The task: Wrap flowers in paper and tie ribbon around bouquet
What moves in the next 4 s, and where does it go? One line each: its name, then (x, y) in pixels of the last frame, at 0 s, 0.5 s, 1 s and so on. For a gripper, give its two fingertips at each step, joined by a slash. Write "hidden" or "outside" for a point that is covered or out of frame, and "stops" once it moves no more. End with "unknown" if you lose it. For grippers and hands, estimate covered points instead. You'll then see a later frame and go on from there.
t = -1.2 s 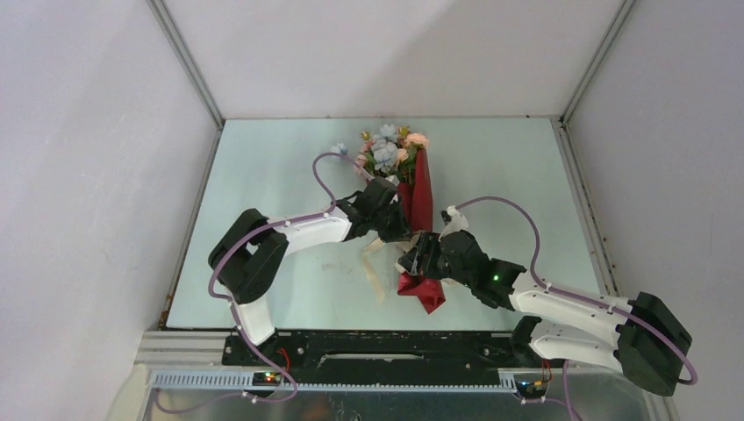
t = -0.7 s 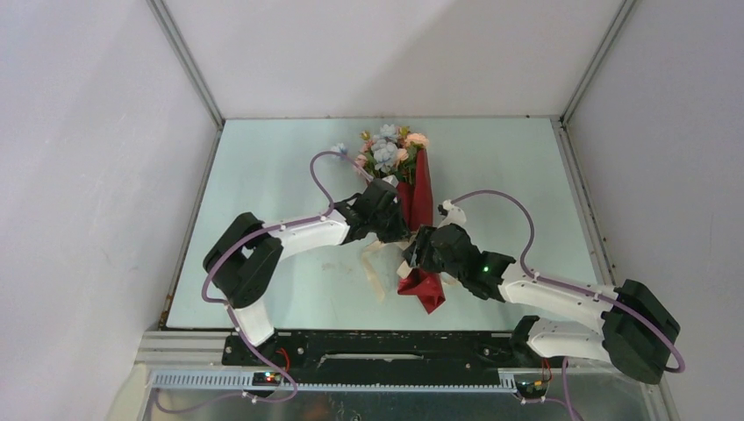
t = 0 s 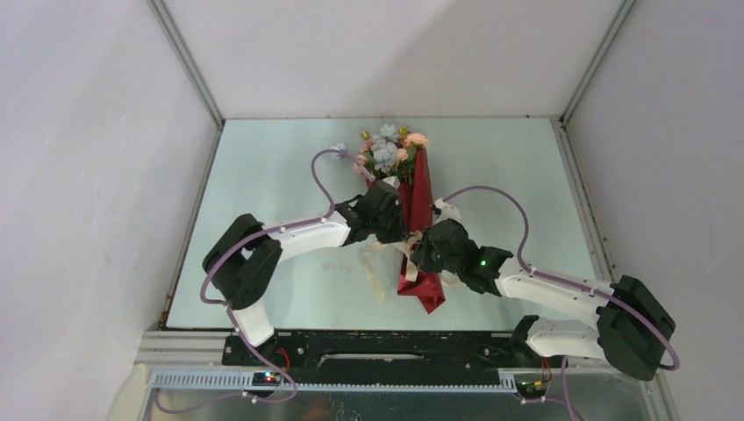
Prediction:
robot's left gripper: (410, 238)/(410, 238) (403, 232)/(403, 232) (395, 228)/(395, 228) (394, 232)/(394, 232) (395, 232)/(395, 232) (384, 234)/(384, 234) (357, 237)/(357, 237) (346, 236)/(346, 236) (325, 236)/(350, 229)
robot's right gripper: (412, 257)/(412, 257) (425, 254)/(425, 254) (437, 259)/(437, 259) (429, 262)/(444, 256) (426, 265)/(441, 253) (443, 252)/(443, 252) (452, 254)/(452, 254) (455, 255)/(455, 255) (447, 254)/(470, 253)

